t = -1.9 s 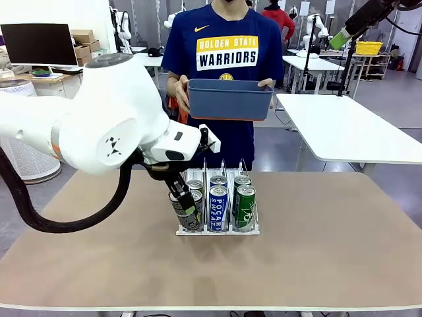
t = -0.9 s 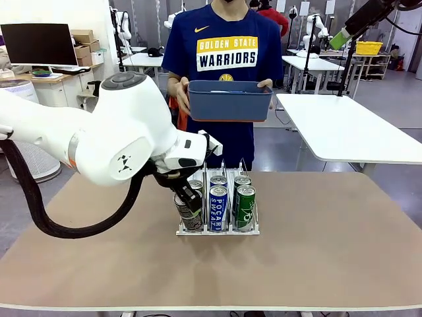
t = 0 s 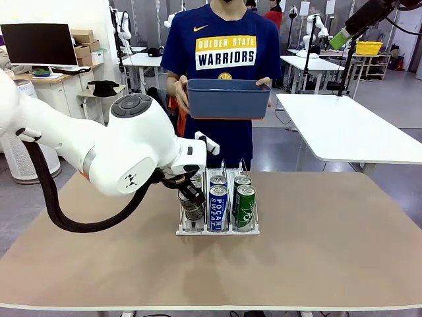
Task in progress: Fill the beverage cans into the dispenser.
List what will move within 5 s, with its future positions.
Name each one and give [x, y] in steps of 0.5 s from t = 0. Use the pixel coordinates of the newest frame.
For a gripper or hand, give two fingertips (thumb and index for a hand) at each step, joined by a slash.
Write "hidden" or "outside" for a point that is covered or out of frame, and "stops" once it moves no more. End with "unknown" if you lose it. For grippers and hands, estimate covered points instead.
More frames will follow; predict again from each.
hand on the left: [185, 80]/[189, 106] [186, 81]/[189, 106] [187, 81]/[190, 107] [187, 81]/[190, 106] [186, 80]/[189, 106] [185, 80]/[189, 105] [185, 79]/[189, 104] [186, 79]/[189, 105] [187, 80]/[190, 106] [189, 78]/[192, 100] [203, 70]/[205, 76]
robot's left gripper: [197, 204]/[186, 192] [195, 206]/[183, 195] [200, 210]/[189, 200] [202, 211]/[187, 198] [201, 194]/[181, 179] [199, 187]/[178, 171] [199, 188]/[178, 172] [195, 175]/[175, 161] [135, 115]/[118, 103] [117, 56]/[100, 45] [117, 54]/[100, 43]

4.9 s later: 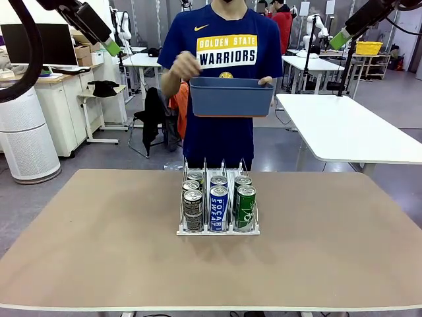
blue Pocari Sweat can: hidden hidden hidden [152, 58] [139, 67] [139, 67] [139, 68] [140, 70] stops
blue-grey plastic bin: [231, 97] [225, 98] [226, 100] [228, 97] [218, 98] [218, 95] [219, 96] [221, 98] stops
hand on the left: [198, 66]/[200, 73] [222, 85]/[228, 88] [215, 87]/[220, 91] [166, 61]/[156, 73] [156, 70]/[134, 78] [156, 70]/[134, 78] [157, 71]/[134, 79] [158, 73]/[135, 81] stops
hand on the right: [258, 83]/[272, 103] [255, 83]/[266, 104] [255, 85]/[266, 108] [255, 83]/[269, 104] [246, 86]/[258, 106] [246, 82]/[259, 104] [249, 82]/[261, 105] [251, 85]/[263, 108] stops
robot's left gripper: [117, 55]/[100, 44] [117, 52]/[100, 42] [117, 52]/[99, 42] [117, 52]/[99, 42] [117, 52]/[99, 42] [117, 52]/[99, 42] [117, 52]/[99, 42] [117, 52]/[99, 42] [117, 52]/[99, 42] [119, 52]/[102, 41] [131, 58]/[114, 45]

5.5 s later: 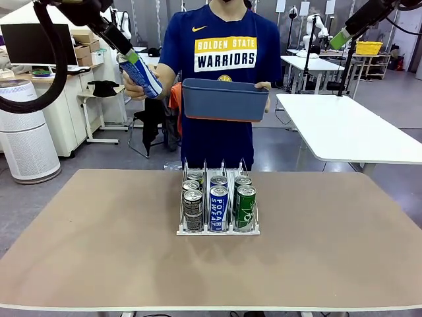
blue Pocari Sweat can: [140, 75] [140, 75] [140, 76] [139, 77] [138, 78] [138, 79] [137, 80] stops
hand on the left: [158, 75]/[136, 84] [158, 75]/[136, 84] [158, 76]/[136, 85] [158, 77]/[135, 86] [157, 77]/[135, 87] [156, 78]/[134, 88] [155, 80]/[133, 89] [154, 81]/[132, 90] [143, 82]/[122, 91] [128, 84]/[109, 91] [139, 94]/[129, 103]
robot's left gripper: [136, 62]/[119, 48] [140, 69]/[124, 57] [143, 73]/[128, 61] [144, 74]/[132, 65] [142, 73]/[138, 70] [141, 78]/[132, 70] stops

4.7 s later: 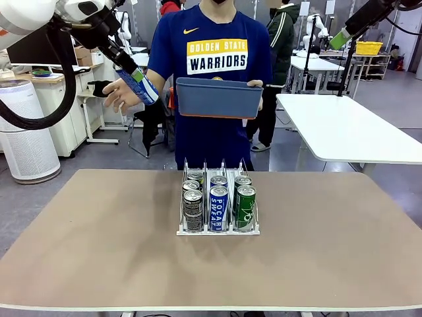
blue Pocari Sweat can: [136, 83] [136, 83] [137, 83] [137, 83] [138, 83] [146, 90] [152, 99] [162, 109] [191, 127] [227, 159] [224, 167]
blue-grey plastic bin: [219, 98] [222, 97] [225, 97] [227, 98] [230, 98] stops
hand on the left: [122, 85]/[104, 92] [150, 101]/[147, 111] [171, 105]/[176, 120] [181, 93]/[184, 113] [190, 81]/[191, 106] [189, 81]/[191, 106] [190, 81]/[191, 106] [190, 82]/[191, 106] [190, 82]/[191, 107] outside outside
hand on the right: [248, 84]/[260, 108] [251, 83]/[263, 108] [255, 83]/[266, 107] [259, 83]/[269, 106] [264, 83]/[272, 104] stops
robot's left gripper: [141, 79]/[132, 72] [141, 79]/[132, 72] [141, 79]/[132, 72] [141, 79]/[132, 72] [142, 80]/[133, 73] [157, 89]/[143, 83] [167, 101]/[153, 95] [168, 104]/[152, 98] [200, 122]/[183, 112] [234, 160]/[222, 146] [228, 164]/[223, 157]

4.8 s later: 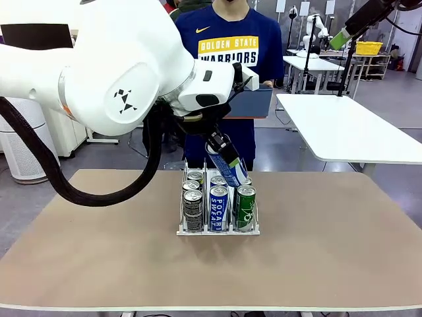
blue Pocari Sweat can: [227, 162] [219, 174] [220, 195] [220, 208] [215, 211] [214, 212] [215, 210] [211, 203] [216, 209] stops
blue Pocari Sweat can: [218, 209] [218, 209] [218, 209] [218, 209] [218, 209] [218, 208] [218, 202] [217, 195] stops
robot's left gripper: [231, 160]/[225, 152] [226, 173]/[216, 160] [227, 199]/[213, 184] [229, 208]/[215, 193] [225, 210]/[212, 195] [220, 211]/[208, 197] [222, 211]/[210, 198] [217, 199]/[206, 187] [223, 210]/[211, 198] [224, 209]/[213, 197] [226, 210]/[210, 194]

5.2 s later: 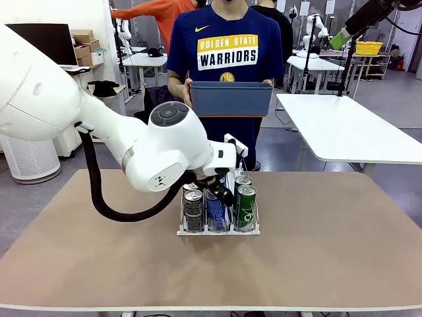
hand on the right: [262, 82]/[271, 104] [263, 82]/[272, 105] [263, 83]/[272, 105] [263, 83]/[272, 105] [263, 83]/[272, 105] [263, 83]/[272, 106] [263, 83]/[272, 106] [263, 84]/[272, 106] [264, 83]/[272, 105] [264, 83]/[272, 105] [269, 67]/[290, 92]
robot's left gripper: [227, 204]/[209, 186] [230, 180]/[210, 160] [231, 183]/[211, 162] [232, 182]/[211, 161] [232, 182]/[211, 161] [233, 182]/[212, 161] [221, 159]/[200, 143] [151, 88]/[140, 77] [135, 51]/[123, 39] [133, 47]/[119, 34] [132, 47]/[118, 34]

